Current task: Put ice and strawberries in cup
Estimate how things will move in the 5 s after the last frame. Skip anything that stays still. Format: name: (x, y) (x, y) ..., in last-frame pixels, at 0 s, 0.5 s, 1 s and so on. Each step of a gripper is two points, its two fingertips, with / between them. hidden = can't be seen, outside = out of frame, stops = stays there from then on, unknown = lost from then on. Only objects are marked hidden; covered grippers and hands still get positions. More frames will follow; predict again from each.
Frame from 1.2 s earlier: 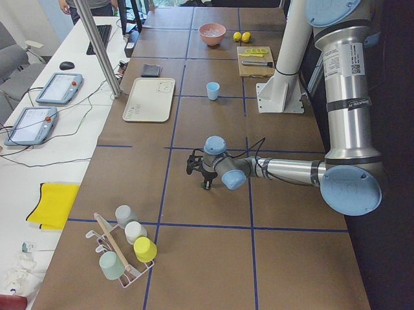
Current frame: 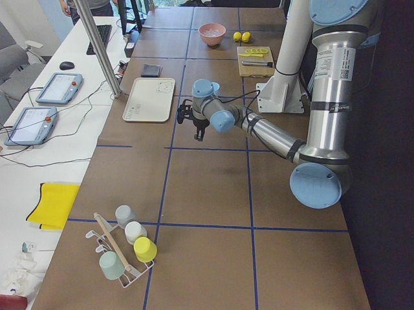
small strawberry: (198, 137) (194, 105) (199, 88) (204, 79) (210, 76) hidden hidden hidden hidden hidden hidden
robot's left gripper: (201, 141)/(202, 136) (197, 108)/(197, 104) (202, 90)/(202, 86) (207, 78)/(207, 75) (213, 79)/(213, 77) (214, 85)/(214, 77) (211, 89)/(212, 79) (191, 106)/(196, 95) (172, 137)/(180, 123) (177, 179)/(185, 161) (187, 217)/(193, 194)

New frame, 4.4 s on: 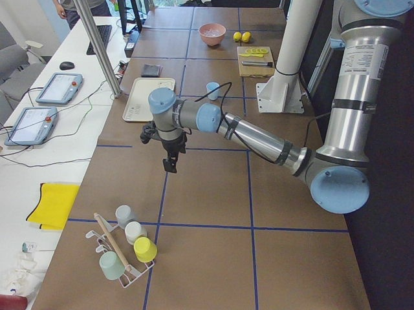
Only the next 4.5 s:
robot's left gripper: (175, 174)/(184, 156) (186, 213)/(192, 191) (192, 229)/(197, 205) (191, 228)/(195, 204) (189, 221)/(194, 197) (190, 227)/(194, 203) (197, 237)/(200, 212) (201, 241)/(204, 216) stops

